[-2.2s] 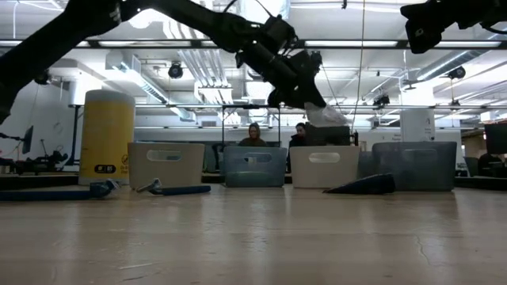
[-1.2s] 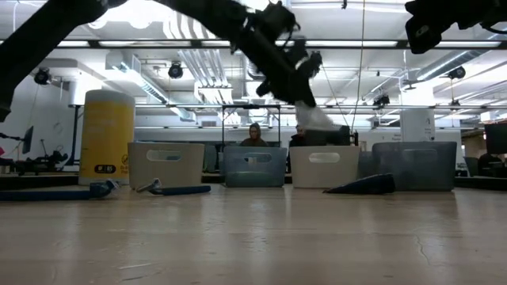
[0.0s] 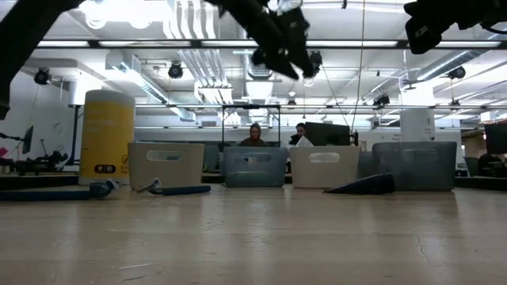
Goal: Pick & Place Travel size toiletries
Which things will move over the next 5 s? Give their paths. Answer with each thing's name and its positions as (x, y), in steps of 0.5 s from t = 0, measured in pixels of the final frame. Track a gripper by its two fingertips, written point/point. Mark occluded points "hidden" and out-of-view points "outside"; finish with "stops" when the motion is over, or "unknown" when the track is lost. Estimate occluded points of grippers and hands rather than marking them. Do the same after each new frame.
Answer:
blue razor: (58, 192) (58, 192) (58, 192) (58, 192) (58, 192) (58, 192) (58, 192) (58, 192) (57, 193) (55, 140) (54, 86)
blue razor: (86, 191) (86, 191) (86, 191) (86, 191) (86, 191) (86, 191) (86, 191) (86, 191) (93, 191) (100, 191) (103, 191)
robot's left gripper: (298, 77)/(311, 72) (295, 18)/(309, 2) (231, 53)/(234, 37) (114, 124)/(102, 110) (77, 171)/(54, 168) (72, 188)/(39, 189) (67, 203)/(42, 208) (57, 210)/(43, 213) (51, 212)/(48, 212) (25, 165)/(22, 163) (113, 43)/(110, 39)

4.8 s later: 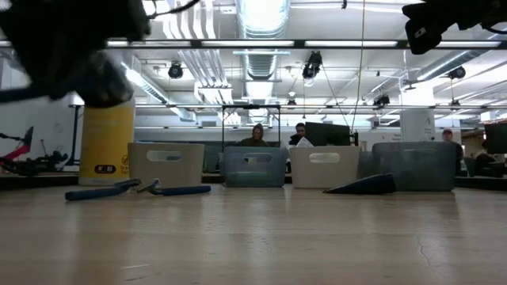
blue razor: (54, 86) hidden (219, 43) (188, 106) (168, 149) hidden hidden hidden hidden hidden hidden
robot's left gripper: (49, 90)/(45, 86) (188, 7)/(187, 4) (219, 47)/(219, 46) (191, 108)/(192, 108) (172, 155)/(174, 155) (171, 163)/(176, 162) (173, 158)/(183, 156) (192, 131)/(200, 128) (210, 97)/(216, 90) (201, 76)/(203, 62) (191, 127)/(200, 120)

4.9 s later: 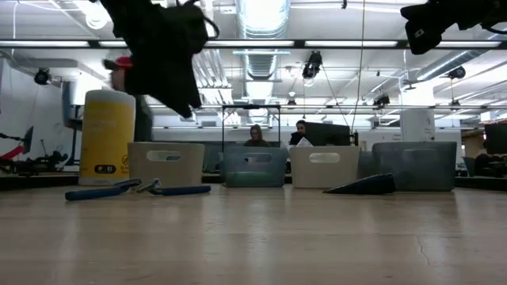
blue razor: (173, 189) (173, 189) (177, 185) (185, 176) (194, 167) (213, 117) (224, 82) (223, 78) (204, 93) (175, 130) (162, 153)
robot's left gripper: (190, 115)/(198, 105) (186, 171)/(198, 171) (183, 192)/(194, 194) (185, 197)/(192, 199) (192, 195)/(194, 195) (232, 115)/(234, 114) (238, 80)/(240, 79) (236, 77)/(238, 76) (217, 91)/(219, 90) (187, 130)/(188, 129) (175, 157)/(176, 157)

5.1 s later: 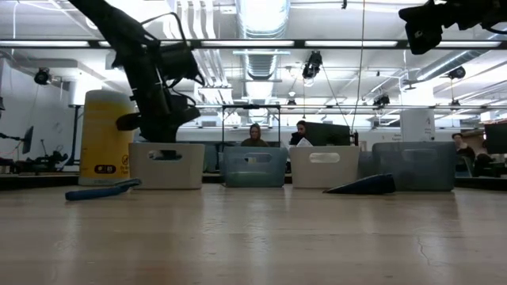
blue razor: (103, 191) (103, 191) (103, 191) (103, 191) (103, 191) (103, 191) (103, 191) (103, 191) (101, 191) (99, 191) (112, 173)
robot's left gripper: (172, 159)/(174, 159) (169, 161)/(177, 160) (190, 136)/(199, 134) (211, 99)/(218, 94) (185, 87)/(195, 78) (126, 138)/(139, 132) (97, 181)/(114, 176) (96, 171)/(113, 167) (101, 192)/(118, 190) (96, 202)/(112, 202) (102, 203)/(103, 203)
robot's right gripper: outside/(401, 15) outside/(402, 14) outside/(405, 12) (417, 1)/(407, 10) (414, 3)/(409, 8) (416, 2)/(408, 9) outside/(405, 11) stops

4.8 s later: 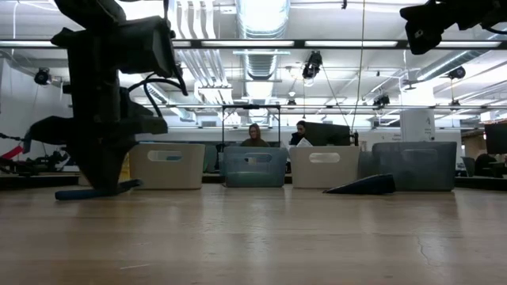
blue razor: (98, 191) (133, 148) (167, 104) (205, 55) (204, 70) (191, 92) (177, 122) (168, 149) hidden hidden hidden
robot's left gripper: (99, 203)/(105, 203) (105, 198)/(108, 198) (152, 142)/(154, 141) (210, 60)/(212, 58) (214, 61)/(216, 60) (191, 100)/(192, 100) (176, 117)/(177, 117) (171, 157)/(173, 157) (174, 157)/(181, 155) (179, 146)/(191, 142) (180, 89)/(189, 83)
robot's right gripper: outside/(402, 14) outside/(405, 12) (417, 1)/(407, 10) (414, 3)/(409, 8) (416, 2)/(408, 9) outside/(406, 11) outside/(404, 13) outside/(402, 14) outside/(401, 15) outside/(403, 13) outside/(405, 11)

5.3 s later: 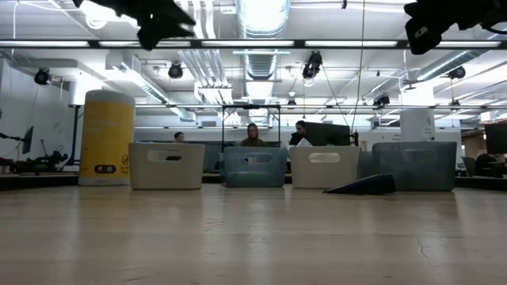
robot's left gripper: (193, 37)/(195, 26) (191, 23)/(184, 14) (180, 44)/(172, 37) (172, 52)/(162, 43) (171, 55)/(162, 46) (171, 55)/(162, 46) (171, 55)/(162, 46) (171, 55)/(162, 46) (171, 55)/(162, 46) (171, 55)/(162, 46) (169, 65)/(160, 56)
robot's right gripper: (417, 0)/(407, 10) (415, 3)/(409, 8) (416, 2)/(408, 9) outside/(406, 11) outside/(404, 13) outside/(404, 18) (412, 28)/(402, 54) (364, 76)/(362, 92) (364, 148)/(360, 149) (365, 174)/(365, 172) (371, 198)/(369, 192)

